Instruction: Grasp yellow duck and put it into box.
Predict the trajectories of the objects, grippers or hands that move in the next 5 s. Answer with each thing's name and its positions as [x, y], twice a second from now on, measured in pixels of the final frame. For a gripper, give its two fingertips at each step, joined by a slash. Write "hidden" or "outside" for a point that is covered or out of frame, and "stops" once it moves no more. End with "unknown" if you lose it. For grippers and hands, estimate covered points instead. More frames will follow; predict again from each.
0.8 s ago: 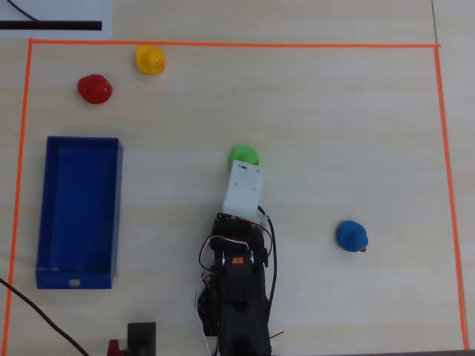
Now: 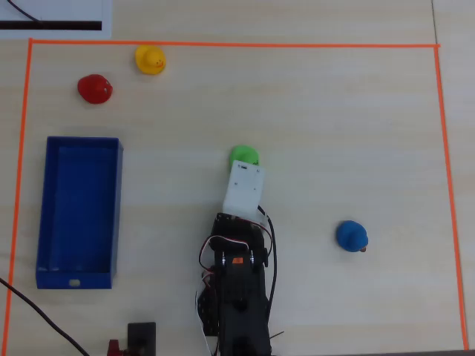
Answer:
gripper: [234, 221]/[234, 221] [234, 221]/[234, 221] [233, 221]/[233, 221] [235, 221]/[225, 219] [233, 170]/[193, 159] [210, 117]/[168, 103] [171, 76]/[128, 65] [175, 53]/[133, 49] [179, 45]/[138, 46] [168, 50]/[128, 54] [166, 50]/[140, 53]

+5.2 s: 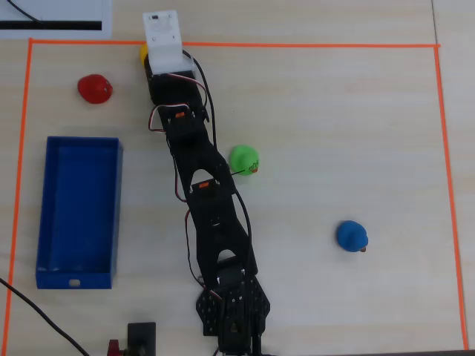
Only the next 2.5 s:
yellow rubber duck: [154, 56] [115, 75] hidden hidden [68, 232] [68, 232]
gripper: [164, 51]/[157, 52] [136, 28]/[130, 26] [106, 196]/[100, 195] [77, 208]/[69, 206] [101, 174]/[53, 167] [227, 178]/[227, 178]

